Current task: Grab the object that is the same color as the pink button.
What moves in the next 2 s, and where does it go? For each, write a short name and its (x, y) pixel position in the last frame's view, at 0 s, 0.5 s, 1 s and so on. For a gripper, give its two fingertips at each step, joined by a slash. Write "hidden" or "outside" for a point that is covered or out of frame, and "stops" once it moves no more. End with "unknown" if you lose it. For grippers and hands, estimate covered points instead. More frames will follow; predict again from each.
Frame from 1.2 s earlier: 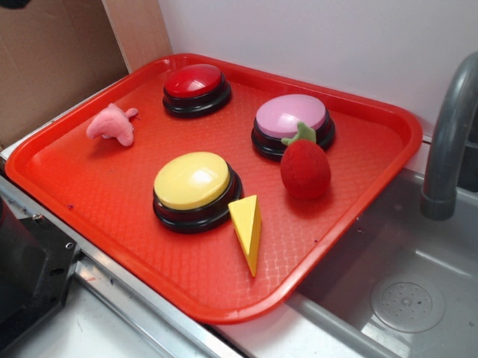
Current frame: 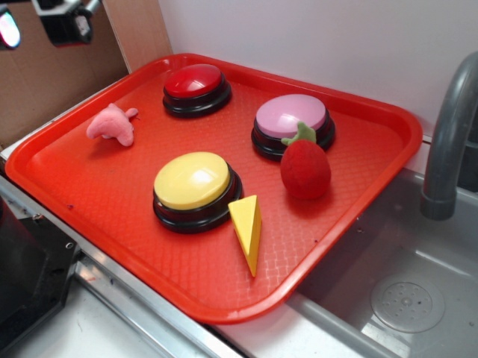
pink plush dolphin: (112, 125) (112, 125) (110, 125) (103, 123) (91, 111)
robot's right gripper: (14, 52)/(73, 47) (54, 98)/(110, 88) (85, 133)/(134, 124) (94, 141)/(130, 132) (101, 95)/(136, 95)

